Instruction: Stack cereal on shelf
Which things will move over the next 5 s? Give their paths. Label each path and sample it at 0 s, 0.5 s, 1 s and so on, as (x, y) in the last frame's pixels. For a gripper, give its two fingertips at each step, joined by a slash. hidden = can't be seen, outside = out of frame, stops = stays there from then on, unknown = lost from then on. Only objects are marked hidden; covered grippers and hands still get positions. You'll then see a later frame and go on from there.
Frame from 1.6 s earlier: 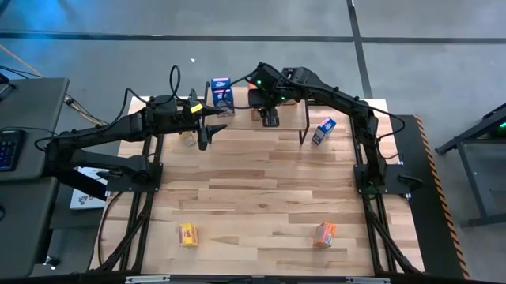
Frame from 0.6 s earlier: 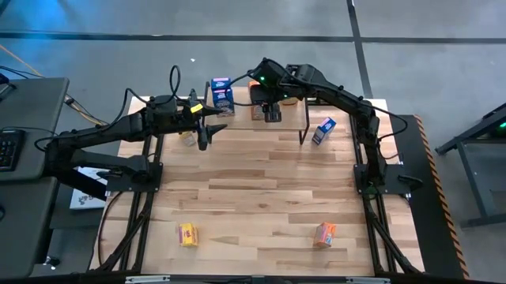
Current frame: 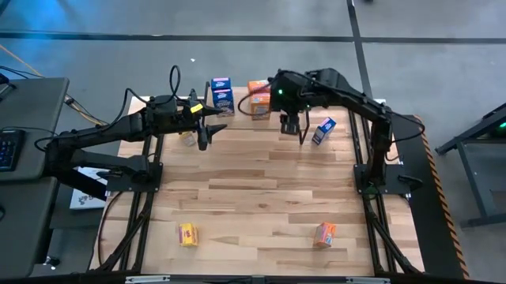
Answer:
robot's left gripper: (223, 112)/(227, 124) (223, 112)/(227, 124) (223, 112)/(227, 124) (223, 112)/(227, 124) (223, 112)/(227, 124) (223, 112)/(227, 124) (223, 112)/(227, 124) (223, 112)/(227, 124) (217, 120)/(222, 130) (197, 143)/(206, 148) (181, 171)/(192, 175)
robot's right gripper: (281, 116)/(282, 103) (297, 134)/(300, 122) (302, 141)/(307, 129) (307, 149)/(310, 136) (312, 159)/(315, 147) (313, 165)/(314, 154) stops

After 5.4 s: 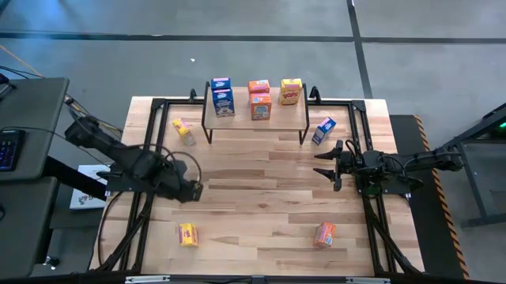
yellow cereal box: (188, 235) (188, 235) (188, 235) hidden hidden hidden hidden hidden (235, 169) (252, 157) (259, 166)
robot's left gripper: (178, 195)/(191, 196) (177, 219)/(190, 218) (177, 232)/(190, 229) (178, 234)/(192, 232) (179, 234)/(192, 233) (182, 233)/(191, 232) (186, 225)/(194, 226) (204, 193)/(210, 197) (226, 162)/(231, 167) (241, 149)/(244, 156) (250, 159)/(251, 167)

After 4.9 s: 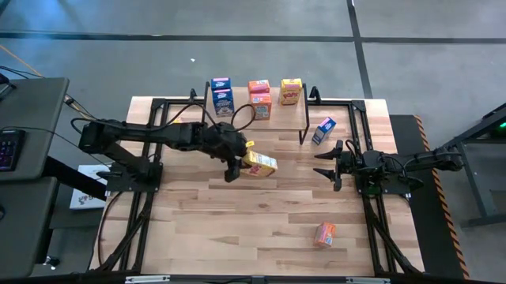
yellow cereal box: (259, 164) (260, 175) (258, 185) (256, 194) (257, 192) (260, 190) (263, 182) (264, 179) (264, 177) stops
robot's left gripper: (250, 158)/(250, 165) (251, 168)/(250, 176) (248, 184)/(247, 192) (247, 187)/(246, 195) (247, 186)/(247, 194) (250, 183)/(250, 191) (253, 176)/(252, 184) (253, 173)/(253, 181) (255, 170)/(254, 179) stops
robot's right gripper: (313, 169)/(314, 157) (313, 169)/(314, 157) (313, 168)/(314, 157) (313, 171)/(313, 159) (325, 167)/(321, 153) (311, 165)/(309, 151) (292, 169)/(291, 156) (275, 174)/(274, 160) (267, 182)/(266, 168) (266, 184)/(265, 171) (266, 182)/(266, 173)

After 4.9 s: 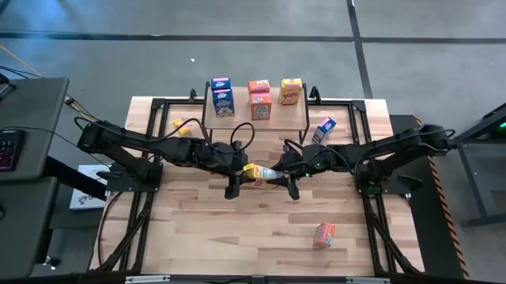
robot's left gripper: (255, 170)/(255, 179) (256, 166)/(256, 176) (261, 166)/(260, 176) (261, 165)/(261, 176) (263, 164)/(262, 175) (263, 160)/(263, 170) (263, 159)/(263, 170) (265, 159)/(264, 170) (265, 161)/(264, 172) (264, 154)/(264, 166) (259, 148)/(258, 162)

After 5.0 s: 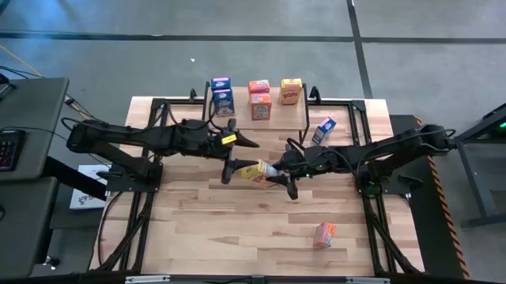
yellow cereal box: (260, 174) (273, 143) (284, 118) (288, 118) (290, 118) (290, 118) (290, 115) (286, 116) (285, 114) (291, 115) (293, 110)
robot's left gripper: (259, 148)/(258, 162) (248, 147)/(246, 162) (243, 143)/(243, 157) (229, 136)/(231, 148) (208, 145)/(209, 157) (201, 148)/(203, 160) stops
robot's right gripper: (265, 178)/(265, 170) (279, 152)/(279, 142) (288, 125)/(289, 117) (292, 127)/(293, 119) (293, 124)/(294, 116) (293, 123)/(294, 115) (293, 120)/(295, 112) (290, 121)/(291, 113) (288, 119)/(289, 112) (295, 120)/(295, 112) (297, 116)/(298, 108)

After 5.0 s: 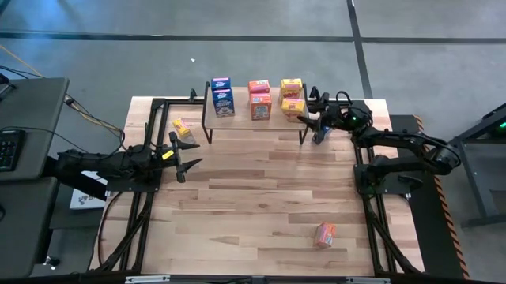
robot's right gripper: (297, 116)/(298, 108) (294, 115)/(296, 108) (289, 115)/(292, 108) (288, 114)/(291, 108) (288, 115)/(293, 105) (289, 116)/(294, 106) (295, 116)/(300, 105) (300, 116)/(305, 106) (307, 118)/(312, 108) (304, 132)/(308, 122) (295, 135)/(300, 125)

